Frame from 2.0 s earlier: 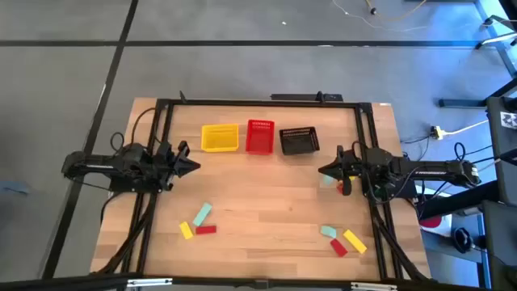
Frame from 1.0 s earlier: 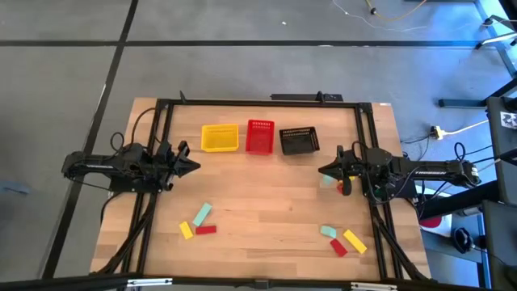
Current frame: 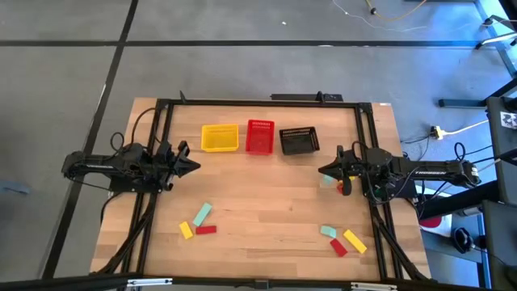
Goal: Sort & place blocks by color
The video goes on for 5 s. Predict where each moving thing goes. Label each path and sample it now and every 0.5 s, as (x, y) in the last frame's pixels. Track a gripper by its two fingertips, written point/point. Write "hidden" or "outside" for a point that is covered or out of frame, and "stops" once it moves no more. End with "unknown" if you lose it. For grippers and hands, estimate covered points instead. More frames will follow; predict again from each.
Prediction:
teal block: (328, 178) (328, 178) (328, 178) (328, 178) hidden hidden hidden (309, 163) (302, 156) (293, 145) (291, 141)
robot's left gripper: (200, 167)/(200, 167) (200, 167)/(200, 167) (200, 167)/(200, 167) (200, 167)/(200, 167) (200, 167)/(200, 167) (200, 167)/(200, 167) (200, 167)/(200, 167) (200, 167)/(200, 167) (200, 167)/(200, 167) (193, 143)/(193, 143) (202, 128)/(202, 129)
robot's right gripper: (318, 171)/(318, 171) (347, 140)/(347, 139) (341, 122)/(341, 120) (331, 169)/(339, 162) (328, 180)/(335, 169) (325, 183)/(332, 172) (329, 181)/(332, 176) (316, 174)/(317, 169) (301, 157)/(302, 151) (294, 150)/(294, 145) (291, 143)/(292, 138)

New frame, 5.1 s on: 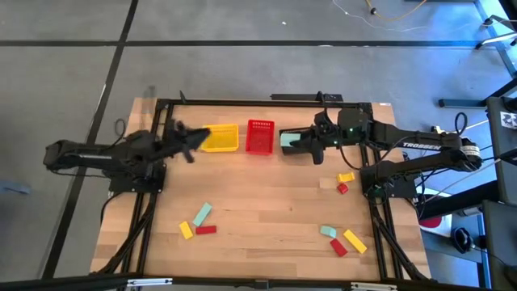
teal block: (291, 140) (281, 147) (278, 151) (275, 150) (273, 149) (243, 136) (224, 126) (217, 131) hidden hidden (218, 137)
robot's left gripper: (211, 130)/(213, 133) (259, 140)/(260, 149) (277, 151)/(278, 161) (277, 148)/(278, 156) (271, 147)/(271, 153) (241, 132)/(243, 138) (223, 126)/(225, 131) (211, 134)/(214, 138) (211, 138)/(215, 141) (211, 137)/(218, 144) (235, 108)/(241, 115)
robot's right gripper: (291, 143)/(292, 139) (281, 152)/(281, 147) (279, 155)/(279, 149) (279, 154)/(278, 148) (283, 152)/(283, 140) (301, 137)/(303, 122) (301, 137)/(303, 123) (301, 140)/(304, 126) (300, 142)/(304, 128) (297, 143)/(301, 129) (302, 152)/(302, 138)

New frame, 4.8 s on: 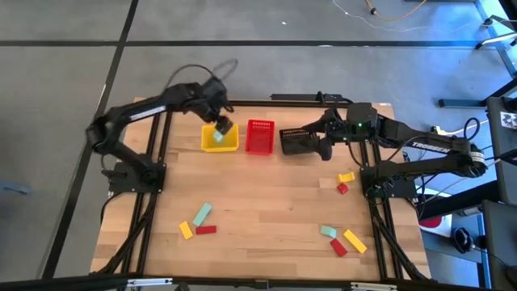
long yellow block: (355, 241) (355, 241) (355, 241) (355, 241) (355, 241) (353, 233) (311, 183) (277, 142) (272, 138) (260, 130) (255, 128)
robot's left gripper: (220, 119)/(228, 126) (239, 119)/(243, 127) (234, 123)/(236, 133) (233, 123)/(235, 134) (233, 123)/(235, 133) (233, 120)/(235, 130) (236, 134)/(237, 146) (262, 142)/(265, 154) (271, 133)/(277, 144) (263, 135)/(264, 137) (238, 132)/(239, 134)
robot's right gripper: (299, 142)/(303, 129) (304, 167)/(303, 154) (347, 230)/(360, 220) (350, 240)/(368, 231) (347, 239)/(361, 232) (353, 232)/(358, 228) (302, 182)/(306, 180) (276, 140)/(279, 139) (269, 137)/(272, 136) (270, 135)/(273, 134) (277, 128)/(282, 122)

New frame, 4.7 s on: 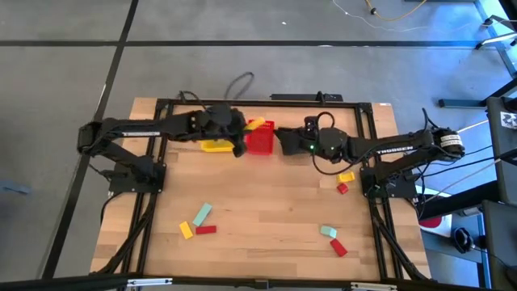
long yellow block: (253, 126) (257, 128) (261, 131) (262, 134) (259, 140) stops
robot's left gripper: (251, 129)/(252, 131) (234, 137)/(234, 138) (258, 135)/(259, 137) (259, 137)/(260, 138) (255, 133)/(259, 139) (240, 132)/(243, 140) (219, 135)/(218, 145) (218, 134)/(217, 145) (217, 131)/(218, 141) (216, 127)/(217, 137) (215, 124)/(217, 133)
robot's right gripper: (273, 130)/(279, 128) (275, 142)/(277, 131) (279, 124)/(285, 113) (279, 122)/(285, 111) (279, 122)/(285, 111) (277, 132)/(281, 120) (276, 151)/(276, 145) (324, 171)/(336, 170) (332, 179)/(344, 179) (335, 176)/(342, 176) (315, 161)/(316, 161)

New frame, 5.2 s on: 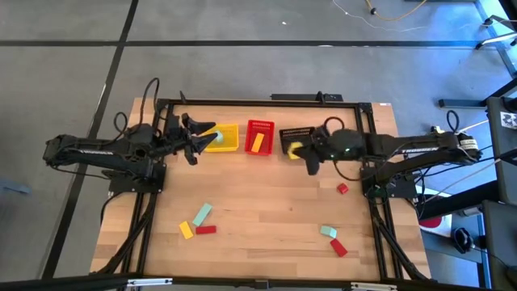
yellow arch block: (296, 150) (279, 150) (265, 144) (262, 146) stops
robot's left gripper: (215, 124)/(217, 134) (218, 130)/(219, 140) (217, 128)/(217, 137) (216, 126)/(217, 136) (218, 128)/(219, 138) (219, 133)/(219, 144) (220, 136)/(220, 146) (190, 194)/(188, 206) (188, 219)/(177, 234) (190, 221)/(179, 234) (190, 221)/(181, 232)
robot's right gripper: (292, 152)/(292, 151) (278, 151)/(278, 150) (258, 142)/(259, 142) (255, 144)/(258, 142) (257, 132)/(262, 127) (274, 170)/(271, 155) (273, 165)/(271, 152) stops

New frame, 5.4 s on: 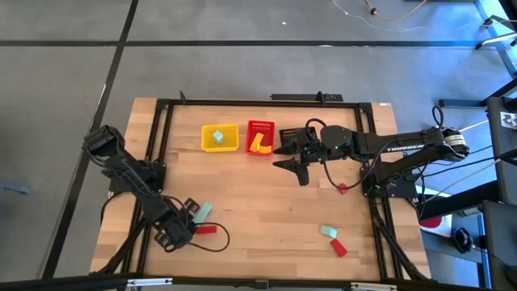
flat yellow block: hidden (181, 214) (217, 147) (233, 152) (249, 156) (253, 157) (258, 162) (259, 162) (274, 162) (295, 148) (291, 149)
robot's left gripper: (188, 224)/(184, 229) (180, 211)/(178, 218) (218, 146)/(219, 152) (237, 147)/(238, 153) (254, 156)/(254, 162) (256, 156)/(256, 162) (261, 164)/(261, 169) (261, 162)/(261, 168) (249, 148)/(250, 159) (217, 133)/(217, 145) (214, 130)/(213, 142)
robot's right gripper: (273, 164)/(274, 153) (273, 163)/(274, 152) (273, 162)/(274, 151) (268, 158)/(269, 148) (257, 155)/(259, 144) (254, 163)/(254, 150) (251, 166)/(252, 153) (252, 164)/(252, 159) (269, 159)/(269, 153) (289, 147)/(290, 141) (278, 150)/(280, 144)

